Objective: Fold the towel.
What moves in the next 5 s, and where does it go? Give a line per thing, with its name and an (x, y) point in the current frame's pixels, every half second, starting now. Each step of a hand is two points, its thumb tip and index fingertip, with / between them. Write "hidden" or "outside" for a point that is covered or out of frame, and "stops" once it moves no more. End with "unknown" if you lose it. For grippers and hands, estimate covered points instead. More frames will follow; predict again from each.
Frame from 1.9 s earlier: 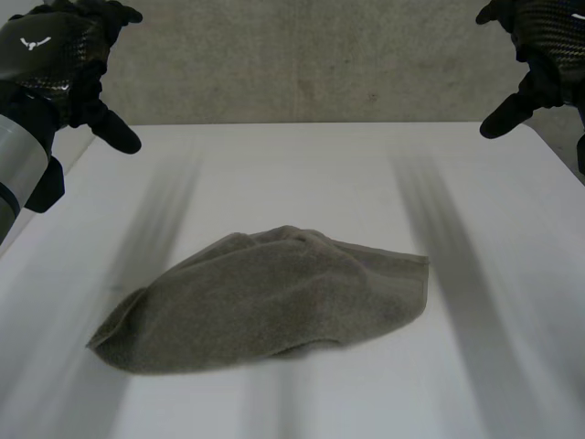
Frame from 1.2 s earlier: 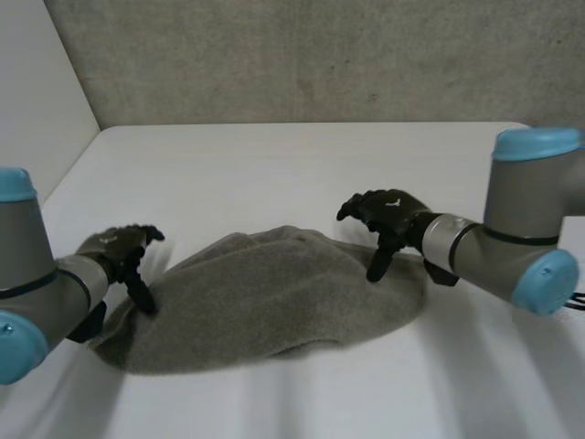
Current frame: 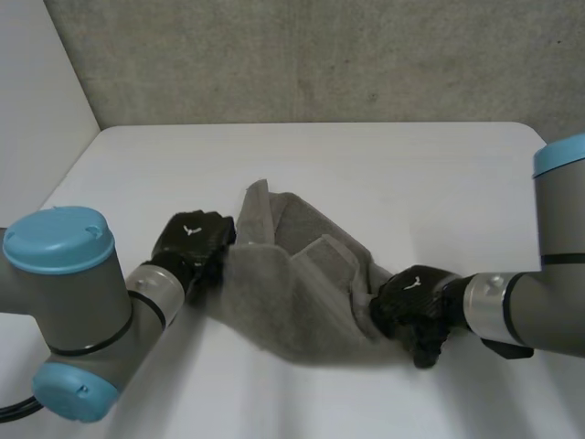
gray towel: (300, 285) (307, 240) (314, 194) (322, 203) (331, 266) (337, 278) (337, 278) (337, 277) (340, 262) (328, 138) (328, 163)
left robot hand: (218, 278)/(230, 245) (218, 235)/(232, 198) (218, 192)/(233, 152) (247, 236)/(267, 193) (278, 316)/(310, 255) (267, 290)/(310, 213) (288, 318)/(331, 264) (306, 325)/(344, 291) (271, 240)/(302, 208) (150, 113)/(167, 76) (129, 125)/(142, 91)
right robot hand: (402, 343)/(378, 321) (393, 232)/(372, 208) (384, 121)/(366, 95) (400, 135)/(382, 111) (445, 259)/(424, 239) (462, 267)/(441, 246) (462, 272)/(441, 249) (461, 276)/(440, 253) (464, 238)/(445, 213) (494, 104)/(483, 70) (495, 109)/(481, 77)

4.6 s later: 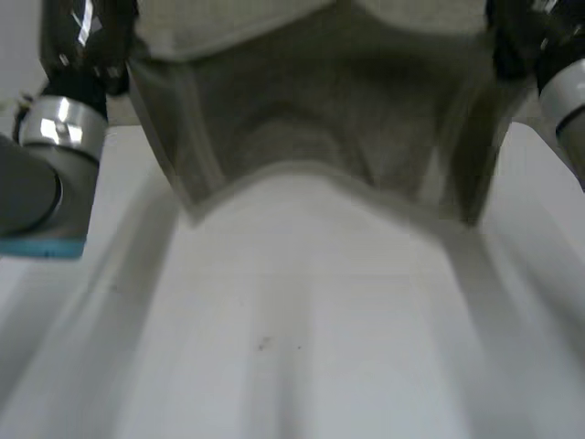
gray towel: (324, 108) (329, 176) (334, 244) (319, 132) (301, 184) (299, 221) (312, 237) (327, 255) (335, 261) (327, 243) (326, 243)
left robot hand: (122, 86)/(135, 48) (131, 135)/(144, 102) (139, 183)/(153, 157) outside (140, 232)/(149, 212) (136, 244)/(145, 225) (126, 280)/(138, 260) (121, 307)/(134, 286) (140, 271)/(153, 249) (161, 223)/(170, 198) (163, 241)/(178, 193)
right robot hand: (502, 73)/(492, 37) (494, 118)/(478, 87) (486, 163)/(464, 138) outside (434, 262)/(412, 238) (455, 267)/(441, 241) (507, 286)/(489, 261) (546, 289)/(522, 266) (502, 224)/(485, 203) (473, 205)/(462, 183) (487, 235)/(471, 202)

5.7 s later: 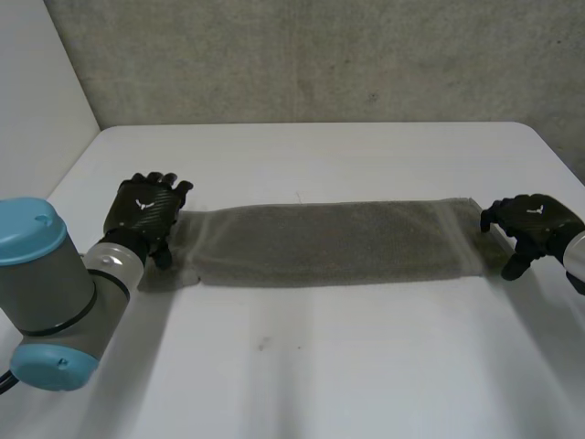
gray towel: (324, 244) (360, 249) (395, 253) (395, 254) (351, 258) (341, 259) (332, 260) (322, 262) stops
left robot hand: (165, 265)/(190, 186) (166, 269)/(191, 188) (166, 273)/(193, 191) (166, 263)/(193, 178) (218, 232)/(240, 144) (237, 232)/(257, 143) (257, 232)/(273, 142) (276, 232)/(289, 142) (271, 257)/(280, 170) (179, 133)/(178, 5) (128, 143)/(126, 11)
right robot hand: (506, 276)/(484, 229) (544, 263)/(534, 223) (581, 249)/(583, 218) (447, 180)/(425, 154) (345, 277)/(301, 214) (351, 268)/(314, 200) (357, 259)/(326, 187) (364, 250)/(339, 173) (367, 256)/(347, 186) (444, 119)/(439, 24) (480, 119)/(482, 18)

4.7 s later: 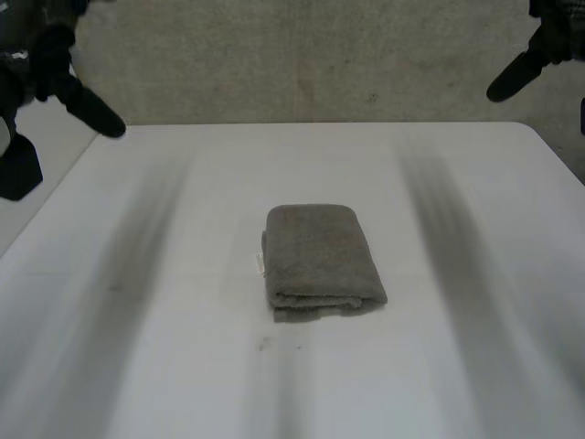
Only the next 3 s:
gray towel: (322, 262) (322, 262) (484, 178) hidden hidden hidden hidden
left robot hand: (120, 133)/(115, 0) (133, 150)/(133, 18) (137, 149)/(138, 20) (139, 147)/(138, 14) (135, 141)/(132, 3) (132, 135)/(126, 0) (135, 137)/(133, 0)
right robot hand: (492, 97)/(503, 0) (473, 134)/(468, 30) (474, 141)/(467, 37) (474, 140)/(469, 34) (479, 134)/(475, 23) (476, 124)/(470, 7) (476, 124)/(470, 7)
human hand: outside (355, 215)/(353, 209) (530, 110)/(523, 99) outside outside outside outside

